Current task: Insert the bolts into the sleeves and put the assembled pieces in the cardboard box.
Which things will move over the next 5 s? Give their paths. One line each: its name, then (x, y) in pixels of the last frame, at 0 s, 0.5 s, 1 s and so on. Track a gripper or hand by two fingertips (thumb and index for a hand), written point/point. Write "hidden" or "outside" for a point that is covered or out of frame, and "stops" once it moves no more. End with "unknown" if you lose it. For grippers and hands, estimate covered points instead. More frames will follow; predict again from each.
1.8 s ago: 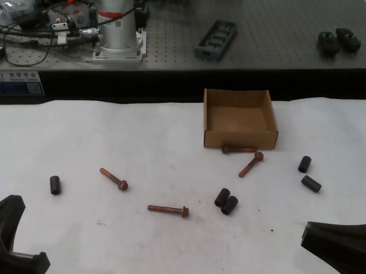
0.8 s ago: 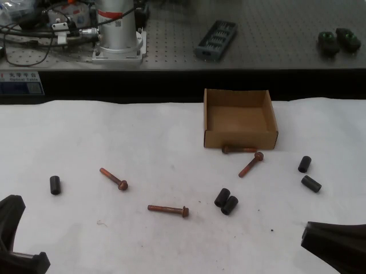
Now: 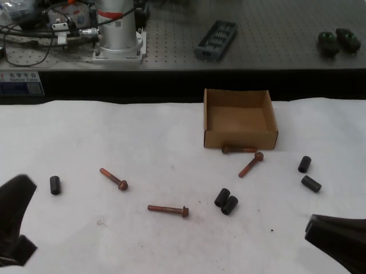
copper-colored bolt: (169, 210) (169, 210) (169, 210) (169, 210) (169, 210) (169, 210) (169, 210) (170, 212) (169, 195) (163, 129) (154, 78)
robot's left gripper: (23, 184)/(23, 184) (30, 172)/(31, 172) (79, 165)/(79, 165) (132, 190)/(139, 198) (175, 208)/(175, 229) (179, 180)/(176, 201) (179, 196)/(176, 215) (180, 209)/(176, 227) (176, 211)/(175, 221) (179, 105)/(185, 112) (144, 60)/(153, 58)
robot's right gripper: (318, 227)/(318, 225) (324, 218)/(324, 216) (310, 164)/(312, 164) (287, 140)/(289, 139) (292, 160)/(293, 160) (290, 171)/(296, 170) (290, 172)/(296, 172) (291, 187)/(296, 186) (290, 188)/(295, 188) (311, 149)/(319, 149) (291, 161)/(302, 157)

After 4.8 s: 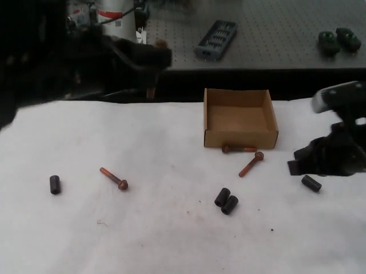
copper-colored bolt: (156, 70) (152, 92) (149, 105) (149, 105) (149, 107) (153, 110) (153, 110) (147, 105) (145, 84) (210, 127) (221, 144)
black sleeve: (311, 184) (311, 184) (311, 184) hidden (315, 178) (314, 179) (313, 180) (301, 172) (286, 142) (245, 175) (234, 182)
robot's left gripper: (165, 62)/(174, 65) (141, 91)/(147, 87) (145, 94)/(151, 89) (145, 94)/(151, 90) (146, 95)/(152, 91) (150, 98)/(156, 95) (150, 99)/(156, 95) (149, 98)/(155, 95) (135, 66)/(139, 63) (199, 115)/(201, 113) (220, 138)/(224, 138)
robot's right gripper: (304, 155)/(311, 154) (302, 174)/(314, 167) (312, 191)/(324, 184) (318, 189)/(329, 181) (318, 174)/(328, 165) (316, 183)/(326, 175) (320, 190)/(323, 187) (311, 185)/(315, 182) (285, 148)/(287, 145) (249, 189)/(251, 185) (236, 198)/(237, 194)

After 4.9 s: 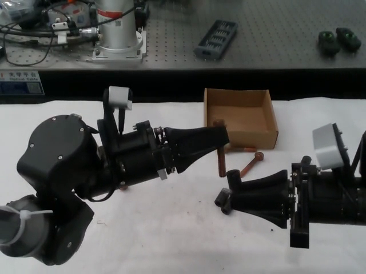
copper-colored bolt: (221, 148) (221, 125) (221, 124) (223, 126) (223, 128) (225, 137) (227, 149) (248, 122) (241, 97) (242, 106) (246, 125)
black sleeve: (235, 182) (229, 180) (230, 171) (229, 168) (227, 162) (227, 157) (227, 152) (248, 115) (240, 93) (241, 104) (245, 123)
robot's left gripper: (221, 136)/(224, 135) (220, 112)/(224, 111) (220, 111)/(224, 111) (222, 113)/(226, 114) (225, 117)/(228, 118) (227, 126)/(230, 126) (227, 132)/(234, 138) (154, 93)/(159, 95) (48, 105)/(71, 111) (27, 143)/(52, 148) (26, 146)/(51, 151)
robot's right gripper: (238, 195)/(239, 191) (231, 196)/(232, 191) (231, 185)/(233, 181) (231, 184)/(232, 180) (229, 177)/(230, 173) (226, 163)/(228, 159) (225, 164)/(227, 160) (248, 123)/(251, 120) (232, 90)/(236, 88) (249, 101)/(253, 100) (246, 105)/(259, 104)

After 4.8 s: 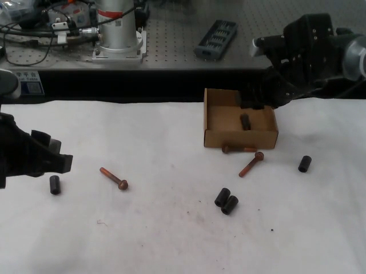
copper-colored bolt: (252, 164) (252, 164) (252, 164) (252, 164) (252, 164) (252, 164) (252, 165) (217, 187) (182, 213) (153, 246) (142, 261)
robot's left gripper: (27, 143)/(52, 149) (26, 148)/(51, 153) (20, 186)/(45, 188) (13, 210)/(40, 212) (13, 211)/(39, 214) (12, 215)/(38, 218) (10, 220)/(36, 223) (11, 218)/(38, 220) (30, 194)/(53, 191) (24, 178)/(44, 163) (43, 183)/(61, 163)
robot's right gripper: (246, 103)/(258, 101) (249, 128)/(264, 127) (252, 136)/(270, 137) (250, 134)/(267, 138) (243, 162)/(260, 167) (243, 160)/(255, 164) (250, 167)/(255, 169) (238, 144)/(241, 143) (176, 215)/(179, 214) (145, 246)/(148, 245) (165, 250)/(182, 242)

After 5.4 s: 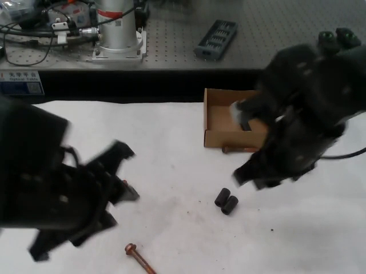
copper-colored bolt: (141, 260) (141, 260) (142, 261) (144, 263) (148, 266) (149, 267) (169, 246) (187, 227) (190, 223) (190, 223) (191, 217)
human hand: outside outside outside outside (69, 255)/(77, 227) outside outside outside outside outside (37, 258)/(53, 225)
robot's left gripper: (109, 217)/(127, 197) (143, 255)/(157, 232) (133, 267)/(148, 245) outside/(136, 263) (128, 251)/(144, 236) (131, 245)/(148, 231) (127, 259)/(146, 246) (137, 248)/(155, 235) (160, 226)/(176, 213) (169, 230)/(186, 217) (174, 231)/(191, 220)
robot's right gripper: (257, 183)/(275, 176) (300, 157)/(317, 153) (297, 194)/(313, 191) (301, 216)/(316, 213) (299, 198)/(315, 196) (298, 196)/(314, 194) (297, 193)/(313, 191) (297, 193)/(313, 191) (297, 193)/(313, 191) (297, 193)/(313, 191) (307, 199)/(323, 197)

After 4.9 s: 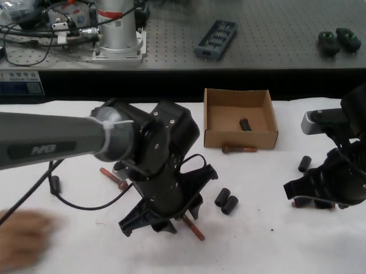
copper-colored bolt: (190, 223) (197, 193) (204, 163) (185, 127) (144, 92) (145, 103) (145, 104) (138, 101) (104, 81) (197, 108) (239, 139)
black sleeve: (305, 164) (305, 164) (305, 164) (305, 164) (305, 164) (305, 164) (305, 164) (302, 164) (292, 151) (271, 175) (266, 201)
copper-colored bolt: (114, 179) (117, 175) (120, 171) (122, 168) (122, 168) (122, 168) (122, 168) (122, 168) (122, 168) (122, 168) hidden
robot's left gripper: (175, 228)/(191, 216) (183, 226)/(188, 224) (190, 216)/(195, 214) (177, 121)/(182, 119) (137, 84)/(141, 82) (142, 98)/(146, 97) (142, 99)/(146, 98) (142, 99)/(146, 98) (100, 78)/(103, 75) (217, 110)/(219, 108) (238, 135)/(241, 133)
robot's right gripper: (302, 199)/(318, 197) (328, 171)/(346, 169) (328, 166)/(346, 164) (307, 156)/(323, 160) (288, 135)/(303, 140) (304, 147)/(319, 151) (303, 161)/(318, 166) (298, 169)/(304, 171) (287, 145)/(293, 145) (273, 187)/(276, 186) (257, 215)/(259, 212)

